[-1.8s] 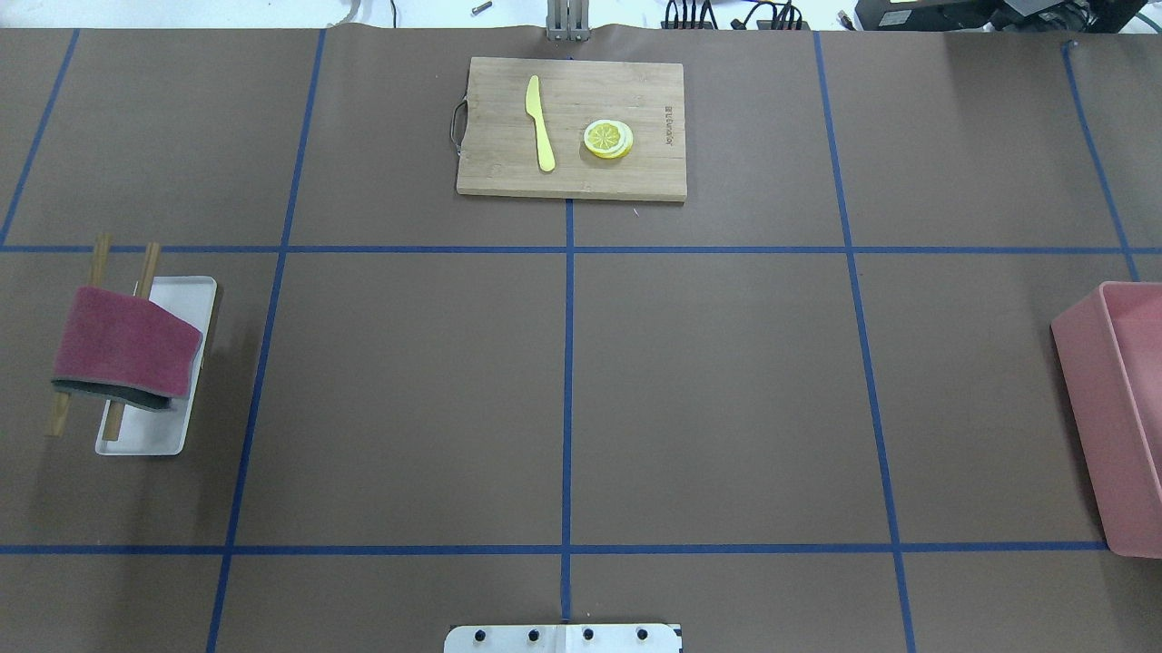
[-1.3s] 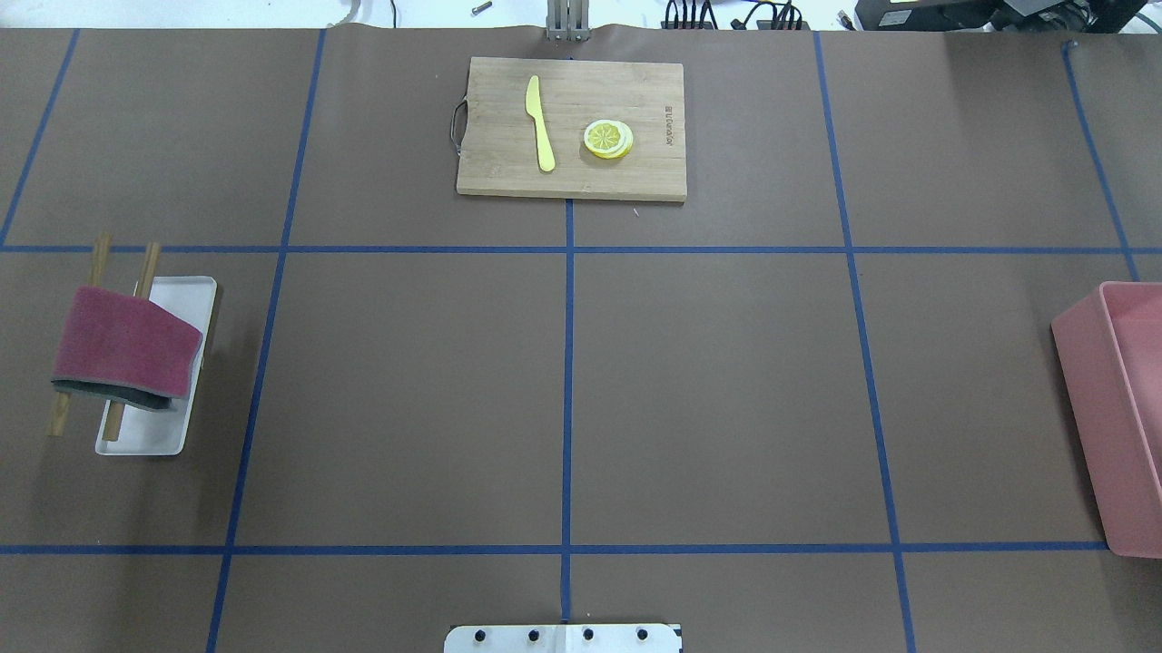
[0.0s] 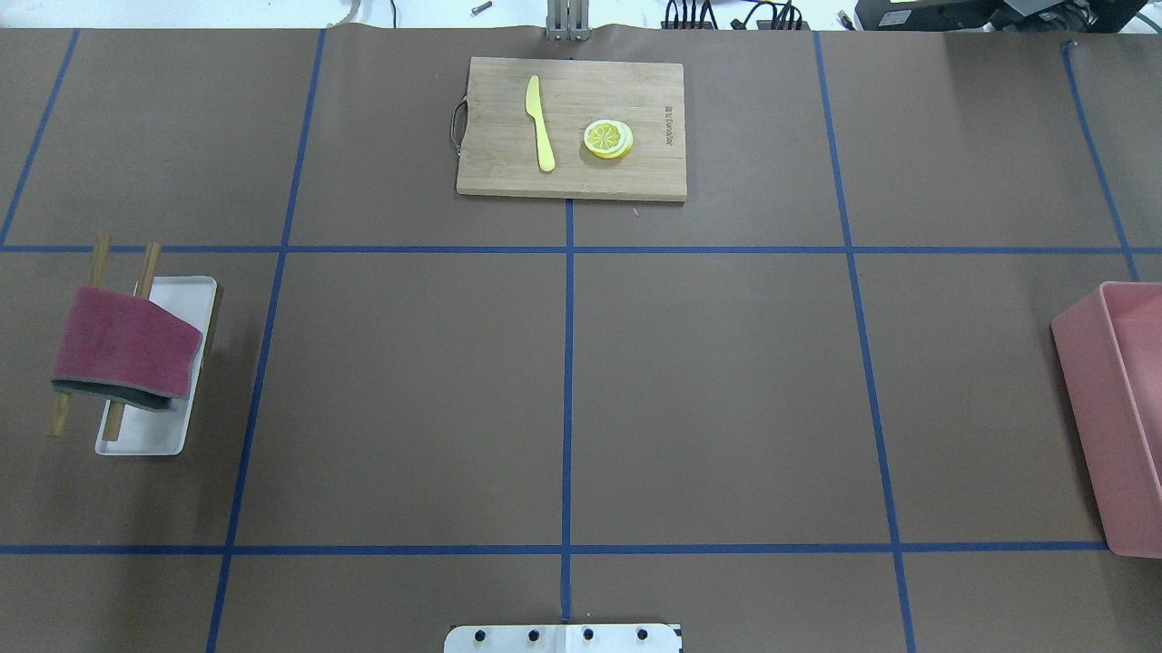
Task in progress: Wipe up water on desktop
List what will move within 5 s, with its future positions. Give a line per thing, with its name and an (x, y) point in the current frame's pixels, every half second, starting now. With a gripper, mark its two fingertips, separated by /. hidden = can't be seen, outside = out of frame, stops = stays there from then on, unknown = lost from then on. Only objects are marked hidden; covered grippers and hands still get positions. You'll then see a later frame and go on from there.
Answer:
pink and grey cloth: (123, 346) (123, 346) (123, 346) (123, 346) (123, 346) (123, 346) (123, 346) (123, 347) (127, 344) (166, 306) (215, 260)
robot's left gripper: outside outside outside outside outside outside/(35, 285) (24, 322)/(84, 320) (46, 329)/(83, 328) (70, 331)/(70, 331) (81, 321)/(82, 321) (170, 233)/(170, 233)
robot's right gripper: outside outside outside outside outside outside outside outside outside outside (1160, 302)/outside

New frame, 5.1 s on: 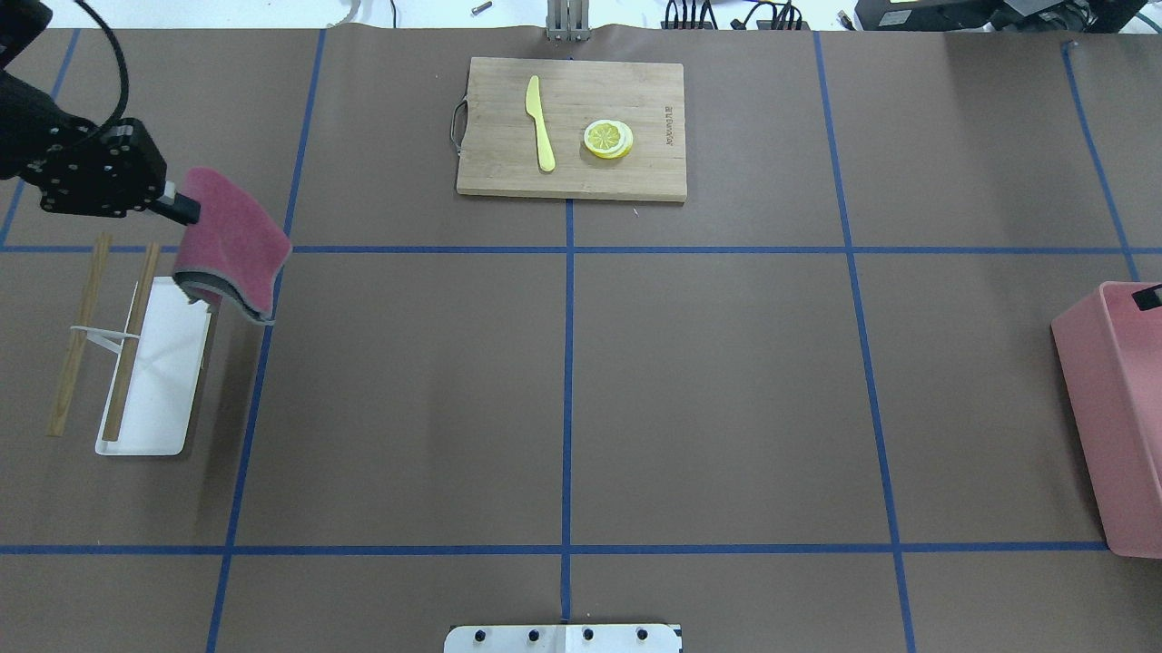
pink and grey cloth: (232, 245) (383, 232) (499, 229) (540, 249) (581, 269) (615, 287) (619, 299) (619, 309) (614, 317) (614, 310) (675, 313)
robot's left gripper: (194, 219)/(194, 219) (402, 190)/(402, 190) (543, 194)/(544, 193) (582, 208)/(583, 208) (601, 231)/(601, 230) (614, 245)/(615, 245) (620, 260)/(621, 259) (632, 277)/(632, 277) (633, 279)/(633, 278) (632, 278)/(638, 273) (551, 243)/(602, 206)
robot's right gripper: (1141, 302)/outside (966, 273)/(1011, 255) (808, 281)/(857, 261) (686, 317)/(741, 285) (628, 363)/(689, 324) (605, 372)/(670, 331) (609, 349)/(676, 310) (599, 341)/(664, 304) (605, 324)/(631, 310) (615, 317)/(619, 315) (663, 314)/(667, 313)

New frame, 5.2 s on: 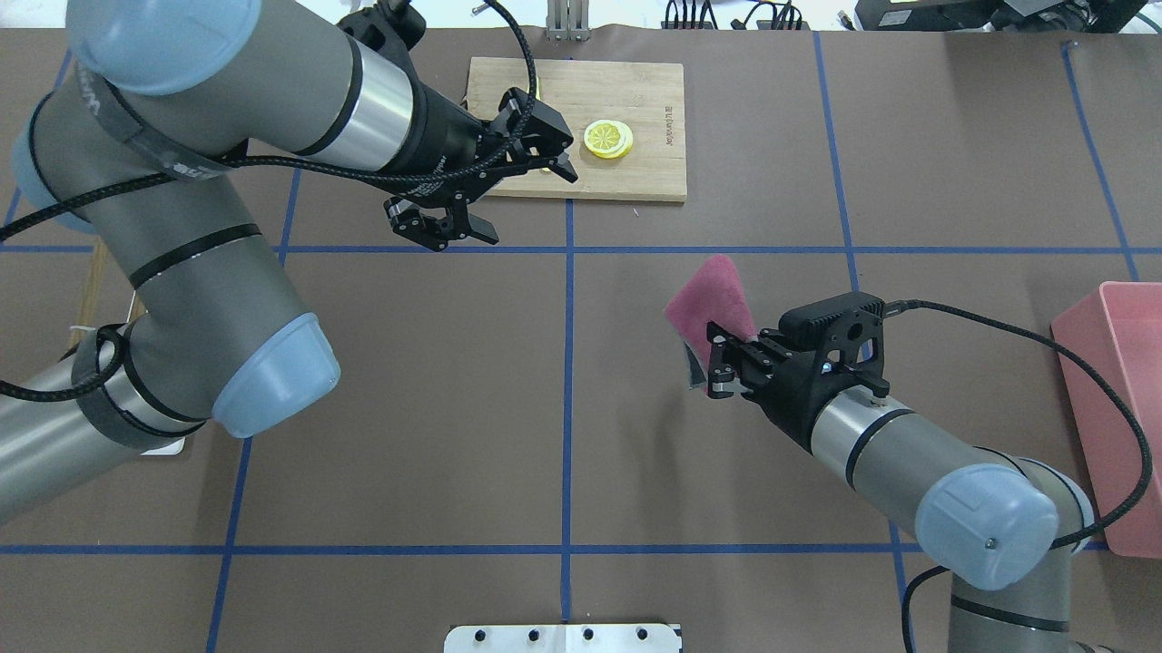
pink and grey cloth: (712, 319) (750, 350) (771, 364) (788, 376) (806, 387) (827, 394) (762, 412) (747, 407) (834, 401) (837, 389) (841, 383)
robot's left gripper: (500, 231)/(571, 176) (393, 195)/(462, 150) (326, 187)/(394, 148) (269, 176)/(337, 144) (206, 163)/(274, 135) (114, 155)/(182, 137) (52, 151)/(120, 138) (5, 152)/(73, 143) outside/(56, 138) stops
robot's right gripper: (707, 328)/(711, 326) (759, 359)/(763, 358) (706, 381)/(710, 380) (671, 408)/(675, 407) (779, 386)/(783, 385) (869, 379)/(873, 379) (759, 402)/(763, 402) (762, 393)/(766, 393) (898, 390)/(901, 390) (857, 377)/(861, 376) (720, 374)/(724, 374)

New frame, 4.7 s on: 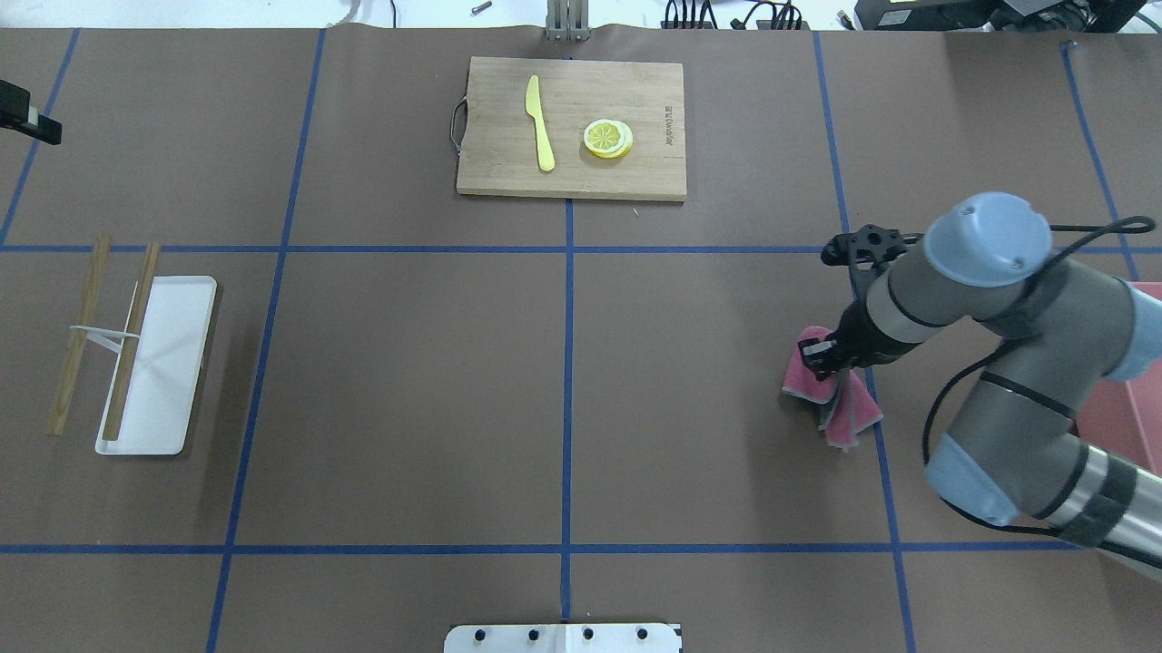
pink and grey cloth: (830, 385) (846, 383) (862, 381) (915, 376) (989, 350) (1132, 351) hidden hidden hidden (1151, 408) (1151, 408)
robot's left gripper: outside/(54, 136) outside/(54, 137) outside/(35, 141) outside/(21, 136) outside/(7, 143) outside outside outside outside outside outside
robot's right gripper: (803, 375)/(807, 374) (720, 371)/(724, 371) (841, 368)/(844, 368) (918, 376)/(922, 375) (1006, 334)/(1010, 333) outside outside outside outside outside outside

